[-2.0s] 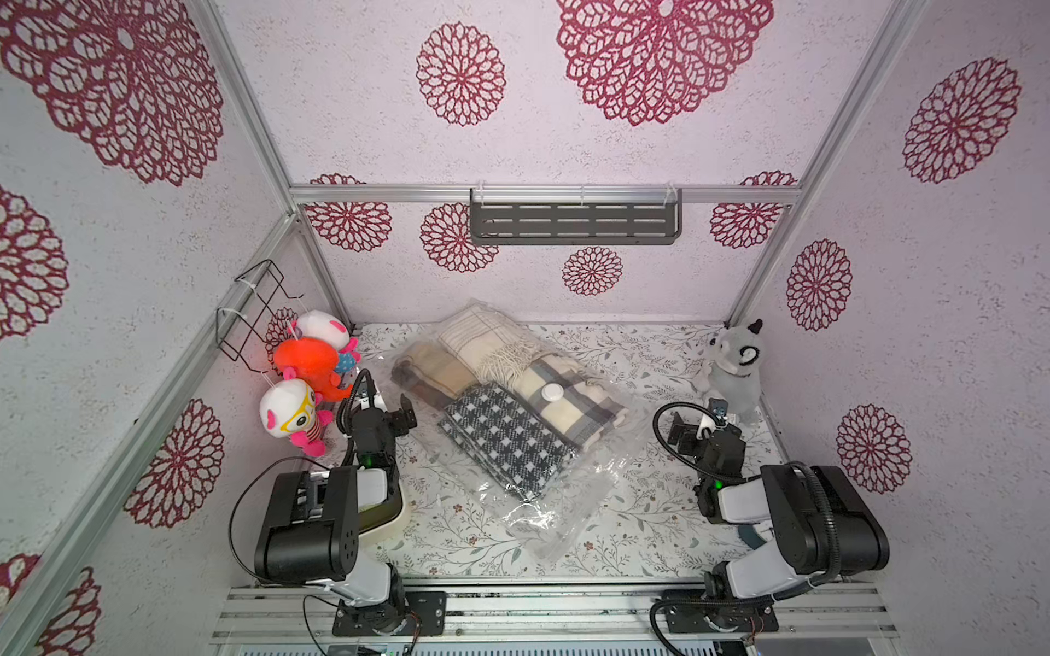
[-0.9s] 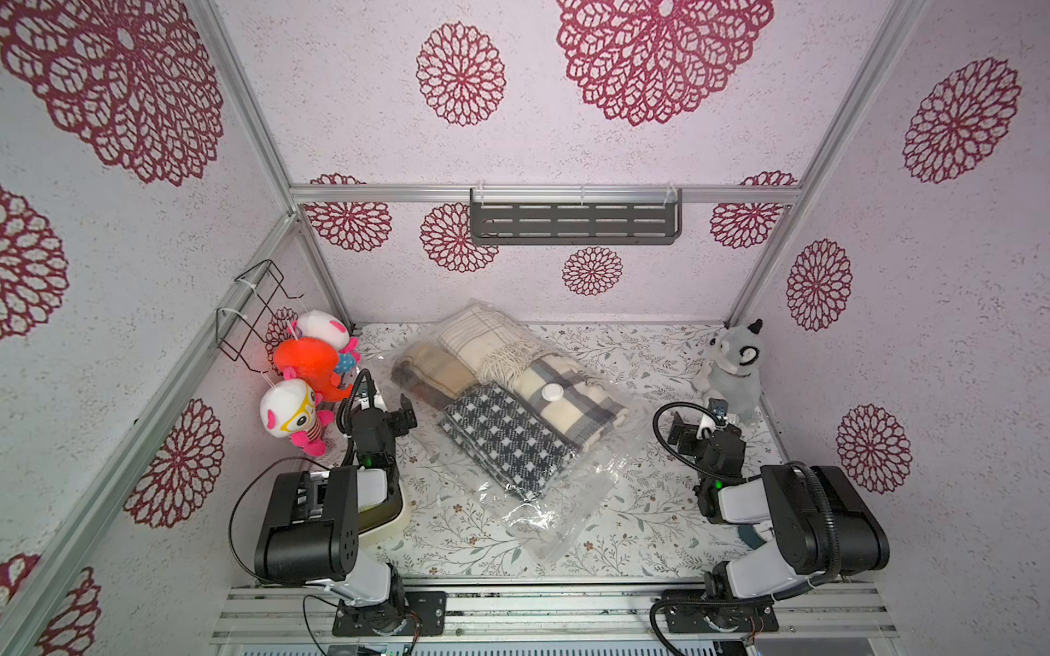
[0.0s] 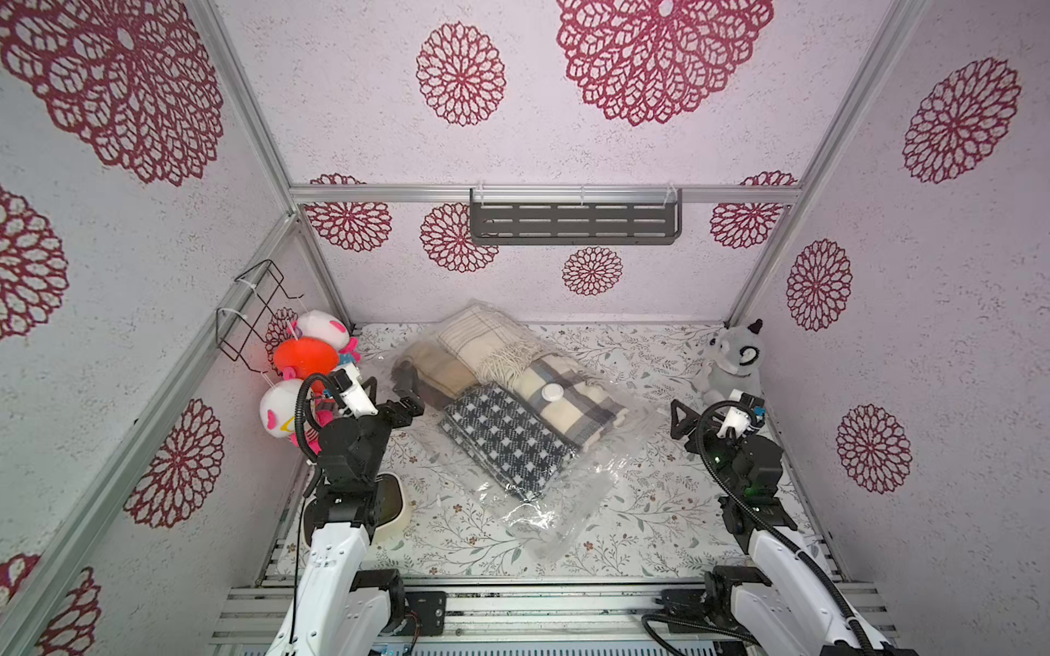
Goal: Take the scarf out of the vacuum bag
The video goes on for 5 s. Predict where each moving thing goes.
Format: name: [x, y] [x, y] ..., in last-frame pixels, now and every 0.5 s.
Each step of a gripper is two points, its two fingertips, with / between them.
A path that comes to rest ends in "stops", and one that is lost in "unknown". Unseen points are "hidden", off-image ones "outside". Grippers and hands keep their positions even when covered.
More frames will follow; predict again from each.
robot's left gripper: [377, 380]/[414, 370] [476, 381]/[514, 387] [567, 429]/[598, 452] [587, 453]/[619, 484] [585, 467]/[609, 493] [581, 468]/[605, 494] [589, 462]/[612, 485] [588, 469]/[605, 487] [591, 464]/[592, 465] [591, 445]/[592, 446] [593, 438]/[595, 439]
robot's right gripper: [673, 403]/[705, 412] [647, 430]/[671, 437] [662, 433]/[689, 447] [661, 439]/[688, 456] [664, 438]/[691, 455] [664, 439]/[691, 456] [664, 439]/[691, 455] [663, 439]/[690, 456] [660, 440]/[684, 453] [606, 458]/[627, 462] [598, 431]/[621, 444]

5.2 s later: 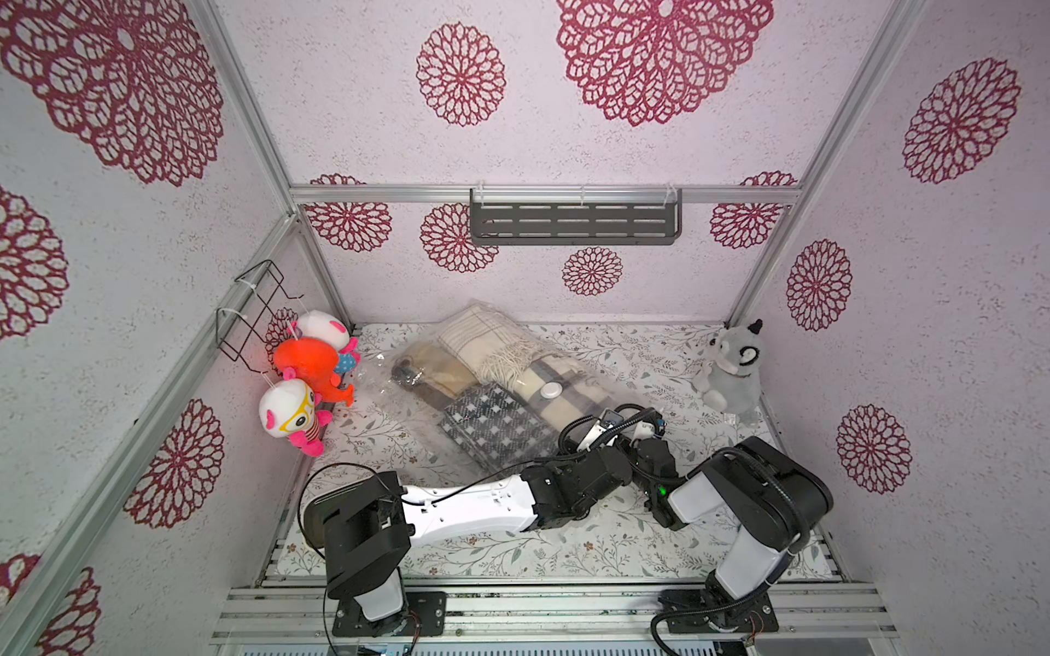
grey and cream plaid scarf: [568, 399] [571, 405] [574, 412] [588, 430] [603, 447] [612, 458] [611, 456] [613, 455] [627, 451] [637, 415] [623, 363]
robot's left gripper: [592, 436]/[594, 437] [593, 436]/[594, 437] [579, 441]/[580, 441] [573, 437]/[574, 437] [576, 442]/[577, 443] [579, 448]/[580, 448] [583, 449]/[584, 449] [576, 447]/[577, 448] [569, 445]/[570, 445] [565, 449]/[566, 450] [563, 453]/[564, 453]
robot's right gripper: [592, 426]/[613, 438] [582, 410]/[594, 418] [594, 427]/[599, 430] [615, 457]/[622, 460] [630, 476]/[653, 488] [627, 472]/[652, 486] [618, 464]/[640, 475] [626, 457]/[629, 458] [648, 462]/[652, 463] [666, 409]/[671, 411] [647, 339]/[652, 340]

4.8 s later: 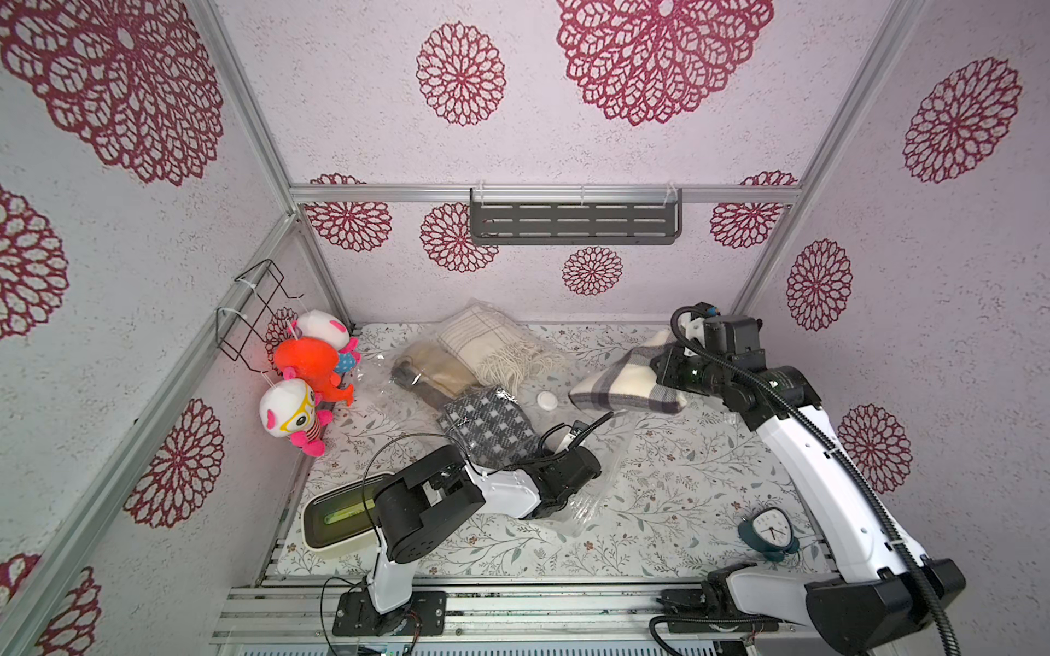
grey and cream plaid scarf: [632, 379] [610, 339] [609, 345] [631, 360] [635, 364] [640, 374] [642, 375] [643, 373] [638, 366] [633, 352] [631, 348]
robot's left gripper: [564, 452]/[565, 453] [563, 453]/[564, 454] [548, 467]/[549, 468] [544, 469]/[545, 470] [544, 469]/[545, 470] [545, 468]/[546, 468] [545, 463]/[546, 464] stops
robot's right gripper: [654, 363]/[659, 364] [632, 324]/[636, 325] [621, 326]/[624, 327] [661, 355]/[664, 356] [660, 357]/[670, 358] [663, 346]/[692, 347] [648, 377]/[676, 381] [656, 418]/[679, 425] [660, 397]/[681, 405] [659, 377]/[681, 386] [658, 368]/[679, 376]

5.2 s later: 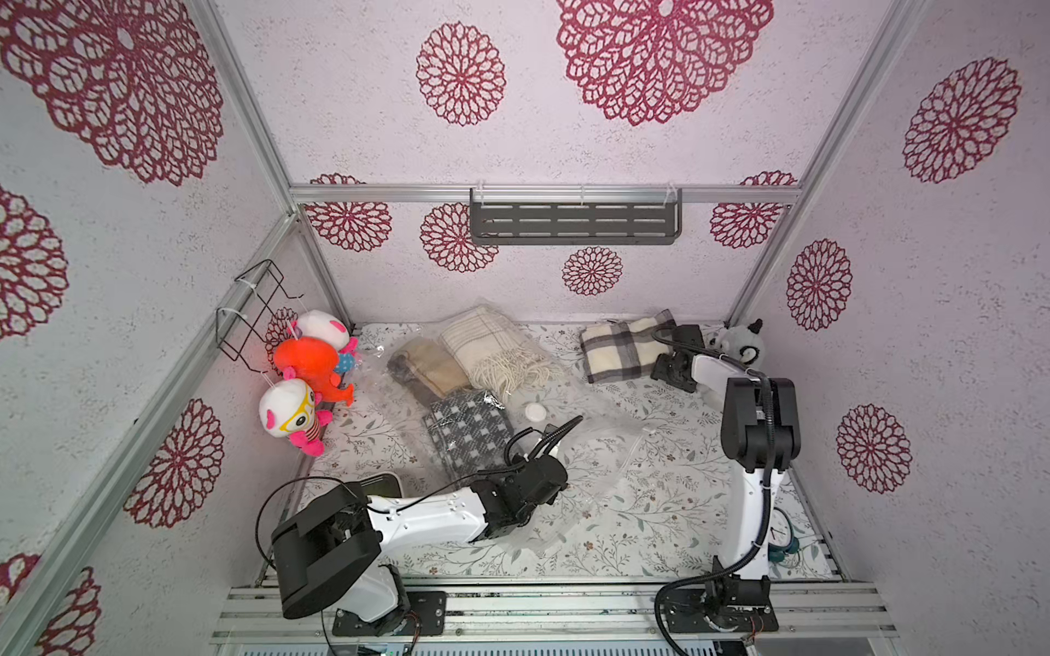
black and white houndstooth scarf: [476, 443] [478, 442] [483, 441] [485, 440] [486, 440] [486, 440] [490, 441] [506, 450] [526, 462] [543, 469] [565, 478]
robot's left gripper: [547, 458]/[548, 458] [553, 441]/[555, 442] [565, 424]/[567, 425] [574, 413]/[575, 413] [575, 412]/[576, 412] [573, 413]/[574, 414] [568, 418]/[570, 418] [559, 431]/[560, 431] [552, 434]/[554, 434] [542, 433]/[544, 433] [523, 441]/[524, 441]
robot's right gripper: [657, 371]/[681, 380] [650, 374]/[682, 384] [612, 458]/[641, 463] [573, 474]/[599, 474] [547, 466]/[574, 466] [529, 466]/[553, 466] [528, 467]/[535, 466] [557, 472]/[561, 472] [573, 476]/[577, 476] [587, 480]/[591, 480] [605, 477]/[613, 478]

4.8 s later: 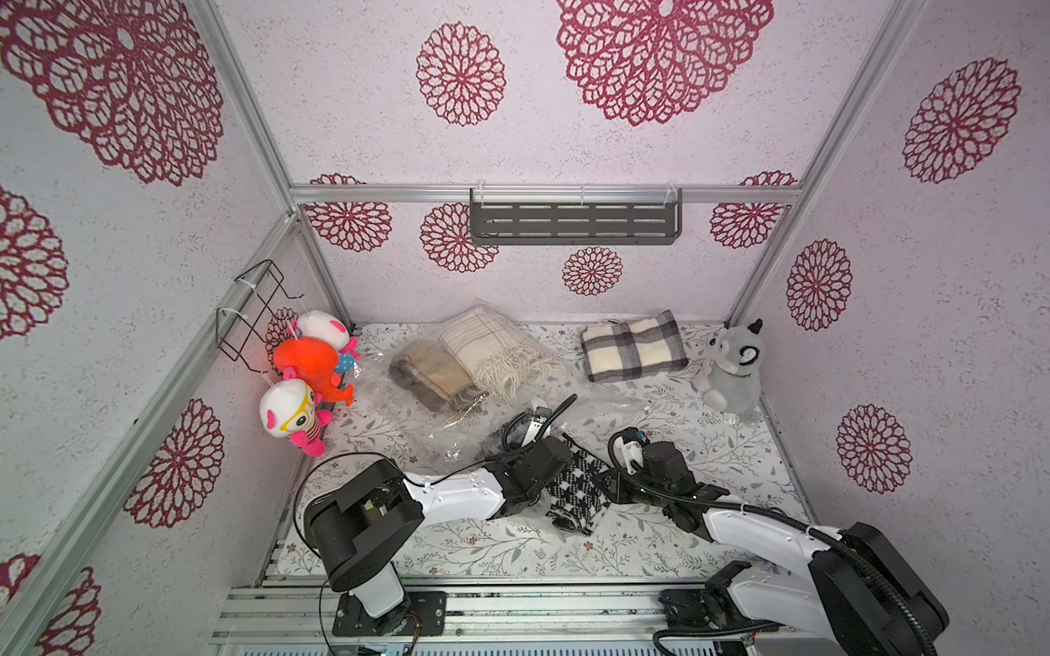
black and white houndstooth scarf: [556, 476] [574, 481] [581, 482] [579, 482] [576, 479] [587, 466] [590, 443] [589, 408] [568, 335] [551, 365] [596, 403]
robot's left gripper: [535, 439]/[537, 440] [526, 443]/[528, 443] [539, 445]/[541, 445] [544, 446]/[545, 446] [544, 446]/[545, 446] [535, 440]/[537, 441] [536, 443]/[537, 444] [536, 453]/[537, 453] [545, 460]/[546, 461] [526, 469]/[527, 469] [510, 465]/[511, 466]
robot's right gripper: [594, 480]/[599, 480] [602, 477]/[626, 481] [608, 490]/[635, 498] [590, 489]/[613, 495] [601, 486]/[603, 486] [612, 460]/[614, 461] [612, 424]/[615, 424] [611, 383]/[613, 383] [586, 313]/[588, 313] [569, 345]/[570, 346] [643, 404]/[646, 405]

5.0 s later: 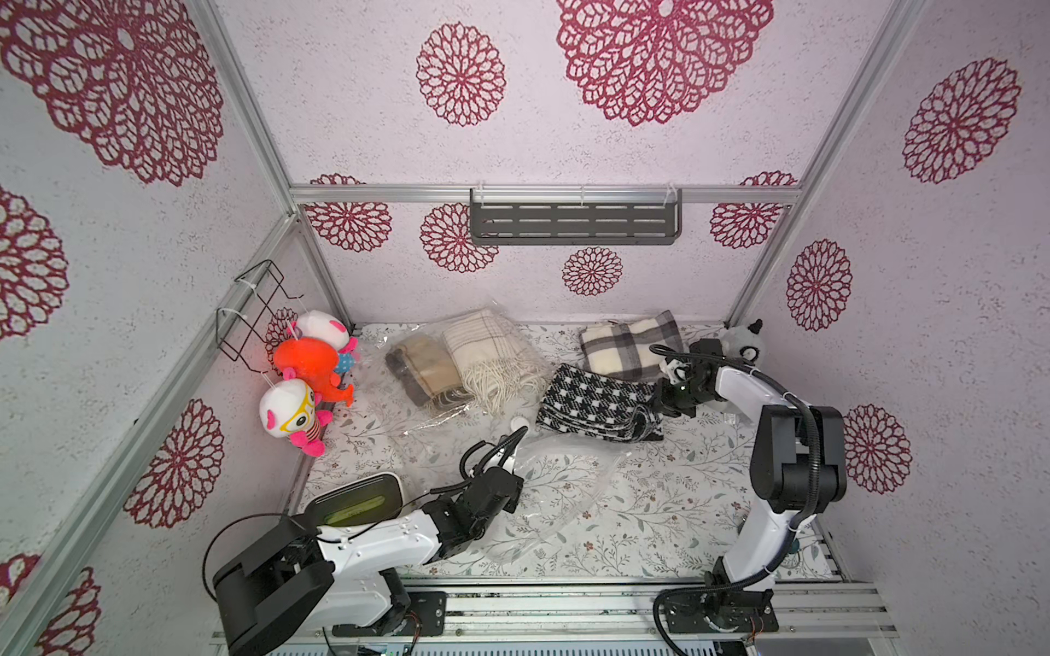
black and white houndstooth scarf: [599, 405] [635, 408] [642, 405] stops
robot's left gripper: [510, 464]/[511, 465] [502, 463]/[503, 463] [503, 464]/[504, 464] [504, 464]/[505, 465] [507, 458]/[508, 458] [499, 457]/[501, 457] [489, 452]/[490, 453] [515, 431]/[516, 431] [524, 415]/[526, 415] [506, 409]/[507, 410] [517, 423]/[518, 423]
robot's right gripper: [647, 407]/[649, 408] [682, 398]/[685, 399] [682, 383]/[699, 386] [672, 364]/[697, 369] [643, 450]/[665, 456] [659, 437]/[679, 446] [661, 426]/[680, 435] [657, 425]/[677, 433] [603, 448]/[620, 446] [537, 459]/[553, 450] [543, 435]/[563, 431]

